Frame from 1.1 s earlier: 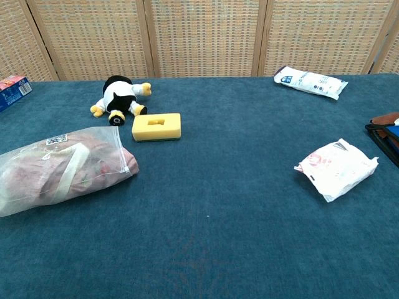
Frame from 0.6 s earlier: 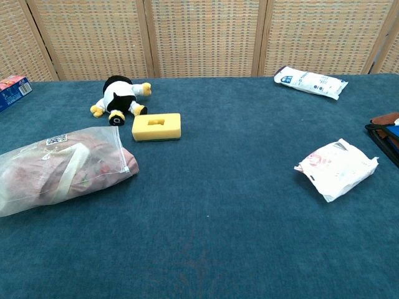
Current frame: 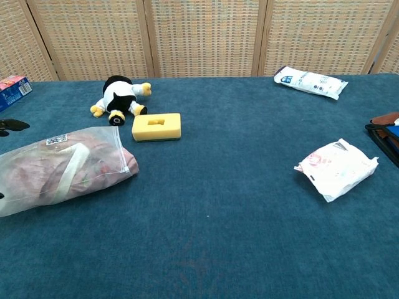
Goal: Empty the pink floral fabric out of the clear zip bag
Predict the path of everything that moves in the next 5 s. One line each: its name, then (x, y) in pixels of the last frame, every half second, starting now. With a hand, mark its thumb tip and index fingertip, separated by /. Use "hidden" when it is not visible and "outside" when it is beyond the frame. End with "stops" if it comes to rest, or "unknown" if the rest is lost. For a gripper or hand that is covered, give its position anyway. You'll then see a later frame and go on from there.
clear zip bag: (61, 168) (63, 167) (67, 151) (93, 114) (149, 73) (209, 67) (251, 63) (267, 56) (273, 56) (271, 56) (259, 61)
pink floral fabric: (67, 168) (72, 165) (79, 147) (108, 111) (165, 67) (224, 59) (265, 56) (281, 48) (286, 48) (285, 47) (276, 54)
left robot hand: (4, 196)/(29, 126) (37, 188)/(46, 135) (52, 167)/(55, 125) (70, 131)/(82, 81) (119, 98)/(126, 37) (174, 96)/(174, 33) (213, 93)/(209, 31) (231, 85)/(224, 24) (240, 83)/(232, 22) (244, 82)/(234, 20) (231, 89)/(227, 24)
right robot hand: outside outside outside outside outside outside outside outside outside (369, 11)/(363, 1) (361, 20)/(354, 8)

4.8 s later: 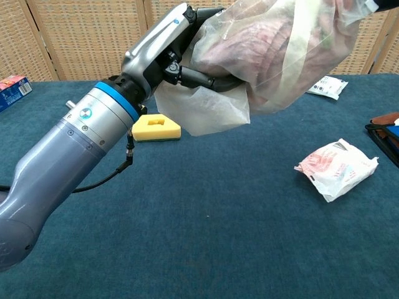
clear zip bag: (266, 54) (249, 73) (219, 114) (246, 168) (252, 171) (254, 172) (249, 173) (221, 169) (158, 162) (65, 131) (50, 137)
pink floral fabric: (280, 45) (269, 67) (246, 115) (270, 168) (275, 169) (276, 170) (272, 170) (284, 159) (296, 168) (315, 202) (317, 204)
left robot hand: (243, 80)/(233, 17) (214, 102)/(218, 34) (168, 130)/(174, 77) (128, 138)/(156, 92) (143, 154)/(172, 126) (159, 171)/(188, 150) (171, 181)/(193, 159) (143, 168)/(160, 151) (89, 141)/(107, 128) (11, 90)/(17, 86) outside
right robot hand: (368, 6)/(362, 0) (350, 42)/(342, 20) (315, 117)/(307, 97) (325, 170)/(322, 153) (334, 175)/(328, 158) (337, 178)/(330, 159) (332, 174)/(327, 157) (348, 155)/(343, 140) (372, 132)/(368, 119) (398, 123)/(395, 111) outside

